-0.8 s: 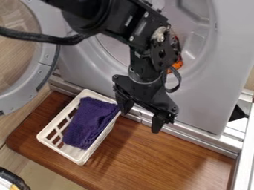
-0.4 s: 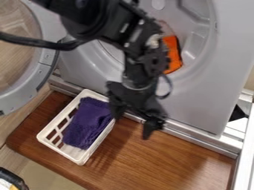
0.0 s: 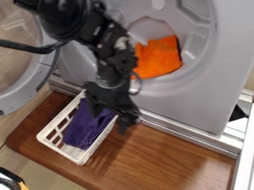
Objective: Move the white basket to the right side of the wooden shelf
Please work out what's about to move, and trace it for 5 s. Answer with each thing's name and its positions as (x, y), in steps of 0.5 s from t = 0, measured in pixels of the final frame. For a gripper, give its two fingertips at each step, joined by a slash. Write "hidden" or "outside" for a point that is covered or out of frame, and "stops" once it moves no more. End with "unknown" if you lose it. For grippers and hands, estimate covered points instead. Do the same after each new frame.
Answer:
white plastic basket: (81, 126) (81, 126) (78, 127) (73, 131) (74, 134) (96, 137) (134, 152) (159, 157) (168, 162) (172, 164) (179, 167)
purple cloth: (89, 122) (89, 123) (86, 125) (80, 128) (83, 128) (105, 130) (145, 146) (171, 153) (180, 161) (183, 165) (188, 167)
black robot gripper: (94, 117)/(121, 134) (89, 126)/(114, 140) (85, 130)/(104, 142) (82, 128)/(94, 138) (83, 125)/(94, 134) (107, 127)/(122, 138) (150, 147)/(164, 159) (174, 158)/(188, 169) (178, 161)/(200, 175) (175, 161)/(206, 179) (174, 157)/(209, 177)

